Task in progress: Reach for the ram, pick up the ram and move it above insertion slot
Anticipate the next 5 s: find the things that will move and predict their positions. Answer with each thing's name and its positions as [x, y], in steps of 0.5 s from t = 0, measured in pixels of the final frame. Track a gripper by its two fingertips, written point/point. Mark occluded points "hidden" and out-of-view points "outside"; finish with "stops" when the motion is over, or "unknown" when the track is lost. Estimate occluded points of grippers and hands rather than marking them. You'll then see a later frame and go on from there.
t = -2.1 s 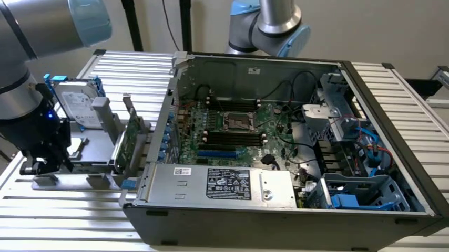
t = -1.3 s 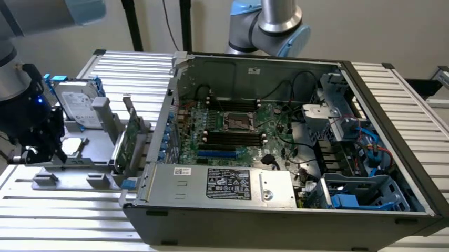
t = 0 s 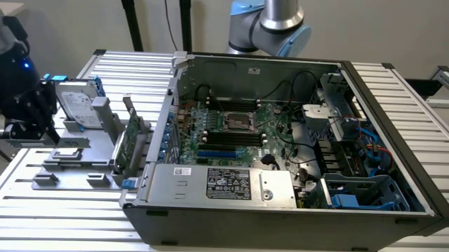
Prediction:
green RAM stick: [48, 143] [46, 134] [46, 126] [50, 120] [57, 116] [65, 112] [76, 111] [88, 109] [100, 108] [113, 107] [127, 106]
gripper: [60, 144]/[59, 145] [61, 134]/[61, 136] [64, 126]/[64, 128] [70, 120]/[69, 122] [76, 115]/[76, 117] [86, 112]/[86, 114] [98, 111]/[98, 112] [112, 109]/[111, 111] [125, 108]/[125, 110] [139, 107]/[139, 109] [153, 106]/[152, 108]

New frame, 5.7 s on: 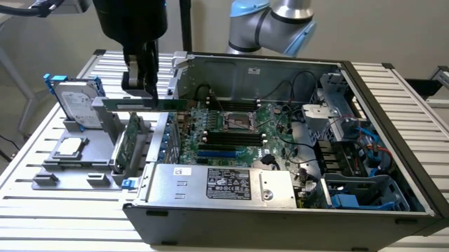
green RAM stick: [145, 105] [158, 103] [170, 101] [183, 99] [192, 96] [200, 92] [207, 87] [214, 83] [220, 79] [225, 77] [229, 76]
gripper: [172, 105]/[172, 107] [185, 104]/[185, 106] [198, 103]/[199, 105] [209, 101]/[210, 102] [216, 96]/[217, 98] [223, 92]/[223, 93] [228, 87]/[228, 88] [233, 83]/[233, 84] [238, 79]/[238, 80] [242, 77]/[243, 78] [245, 77]/[246, 78]

